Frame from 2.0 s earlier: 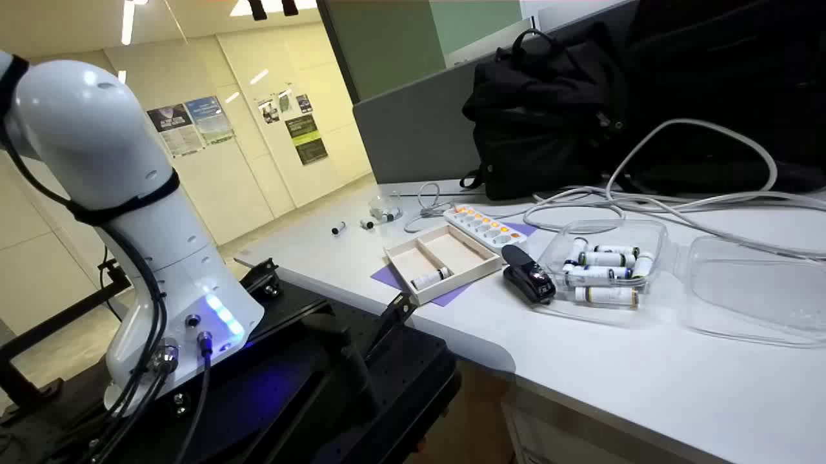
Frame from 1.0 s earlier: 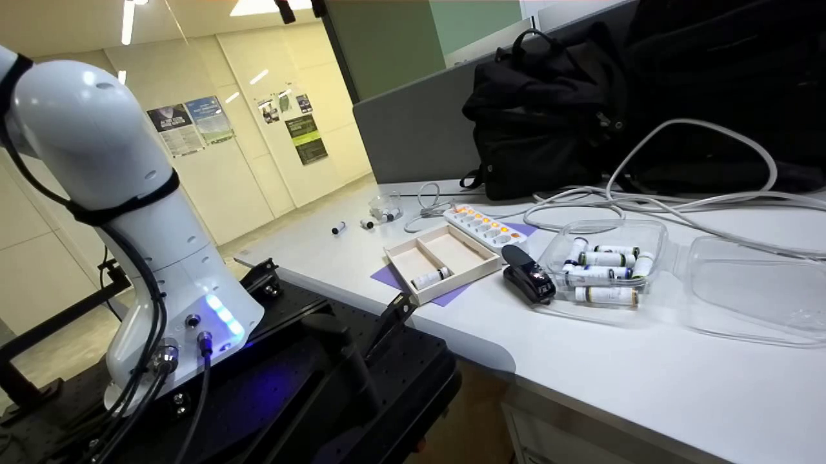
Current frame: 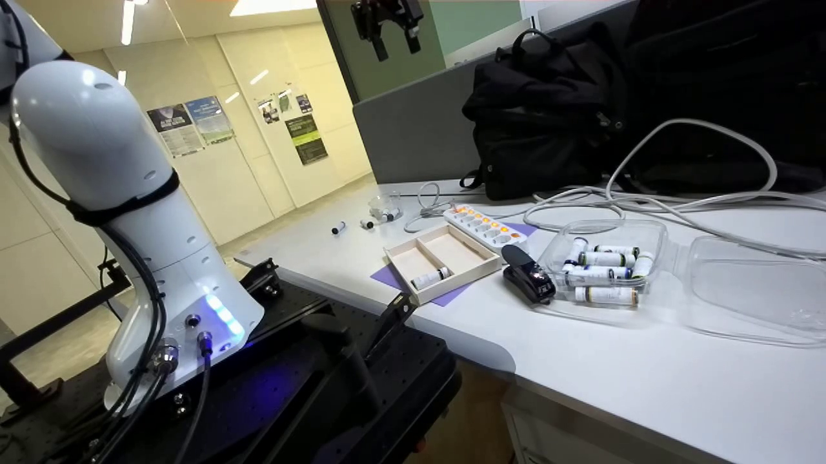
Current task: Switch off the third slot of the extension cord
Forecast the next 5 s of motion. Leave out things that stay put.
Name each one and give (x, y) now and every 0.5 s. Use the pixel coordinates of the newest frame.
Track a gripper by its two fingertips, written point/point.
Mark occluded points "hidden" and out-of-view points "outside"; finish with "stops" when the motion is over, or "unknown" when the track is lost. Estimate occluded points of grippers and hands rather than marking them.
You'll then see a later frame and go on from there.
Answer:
gripper: (417, 50)/(387, 58) (417, 50)/(387, 58) (430, 56)/(399, 65) (481, 139)/(464, 137) (528, 196)/(527, 196) (545, 216)/(545, 216) (520, 207)/(520, 207) (520, 221)/(519, 221) (516, 228)/(516, 228) (513, 225)/(512, 225) (506, 221)/(505, 221)

